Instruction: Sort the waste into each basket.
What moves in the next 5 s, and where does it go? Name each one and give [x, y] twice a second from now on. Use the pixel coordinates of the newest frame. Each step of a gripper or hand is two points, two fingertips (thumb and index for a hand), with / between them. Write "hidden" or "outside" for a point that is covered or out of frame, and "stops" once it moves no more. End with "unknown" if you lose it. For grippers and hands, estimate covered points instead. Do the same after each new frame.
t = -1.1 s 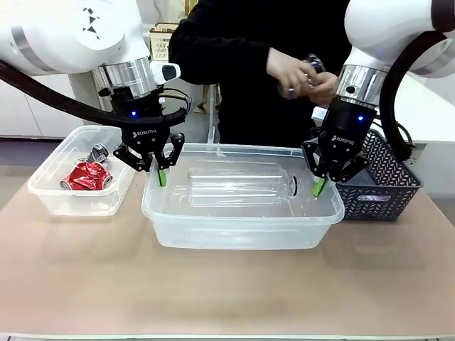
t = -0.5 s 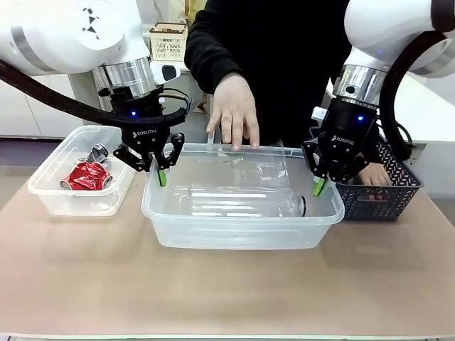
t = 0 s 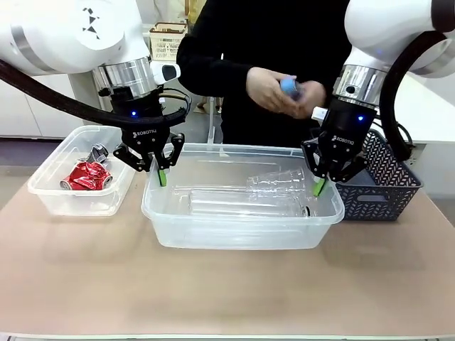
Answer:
clear plastic bin: [242, 197] [242, 197] [242, 197] [242, 197] [240, 189] [237, 180] [234, 171] [236, 168] stops
large clear bottle with black neck ring: [249, 207] [249, 207] [250, 207] [250, 207] [247, 199] [244, 188] [240, 178] stops
clear plastic cup: [277, 186] [280, 189] [280, 189] [279, 188] [276, 182] [271, 174] [266, 166] stops
small water bottle with blue cap: [298, 93] [227, 170] [210, 187] [209, 187] [209, 181] [210, 174] [210, 166] [213, 164] stops
hand on the left: [296, 77]/[299, 106] [265, 95]/[259, 106] [227, 114]/[219, 129] [207, 137]/[197, 145] [199, 139]/[193, 149] [193, 135]/[192, 152] [187, 131]/[191, 154] [186, 130]/[193, 154] [186, 129]/[195, 153] stops
hand on the right: [296, 87]/[294, 110] [297, 107]/[295, 122] [276, 111]/[273, 120] [266, 113]/[269, 138] [266, 118]/[269, 145] [267, 124]/[269, 148] [268, 130]/[269, 151] stops
robot's left gripper: [165, 184]/[162, 184] [165, 184]/[162, 184] [165, 184]/[162, 184] [165, 184]/[162, 184] [168, 177]/[166, 178] [175, 161]/[173, 162] [175, 162]/[173, 163] [176, 162]/[172, 163] [187, 155]/[172, 159] [191, 143]/[158, 149] [192, 144]/[156, 150]
robot's right gripper: [319, 197]/[315, 196] [319, 197]/[315, 196] [319, 197]/[315, 196] [319, 197]/[315, 196] [311, 189]/[308, 188] [296, 168]/[293, 167] [296, 169]/[293, 168] [297, 169]/[293, 168] [306, 155]/[291, 150] [320, 148]/[289, 140] [321, 151]/[288, 142]

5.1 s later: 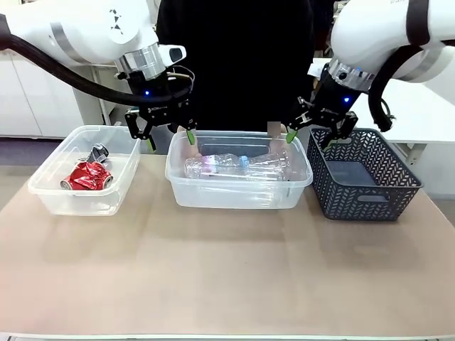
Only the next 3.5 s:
clear plastic bin: [238, 169] [238, 169] [238, 169] [236, 150] [198, 164] [172, 173] stops
large clear bottle with black neck ring: [243, 176] [243, 176] [243, 176] [240, 156] [194, 163] [164, 167] stops
clear plastic cup: [267, 165] [267, 165] [265, 165] [268, 149] [216, 175] [183, 191] stops
small water bottle with blue cap: [216, 166] [215, 166] [215, 165] [218, 145] [208, 159] [198, 167] stops
hand on the left: [185, 128]/[197, 154] [184, 128]/[197, 154] [183, 127]/[195, 153] [182, 100]/[188, 133] [177, 118]/[182, 136] [168, 128]/[174, 139] outside outside
hand on the right: [270, 131]/[270, 151] [270, 131]/[269, 151] [269, 132]/[268, 151] [275, 117]/[273, 140] [235, 154]/[234, 175] [226, 169]/[224, 187] [277, 150]/[276, 154] [284, 156]/[287, 160]
robot's left gripper: [192, 143]/[156, 150] [192, 143]/[157, 150] [193, 149]/[149, 154] [165, 177]/[119, 182] [171, 149]/[130, 167] outside/[13, 78] [13, 18]/[26, 93] [8, 16]/[21, 91]
robot's right gripper: [321, 150]/[288, 142] [321, 150]/[288, 142] [348, 155]/[314, 140] [404, 158]/[372, 134] [394, 141]/[381, 95] outside outside outside

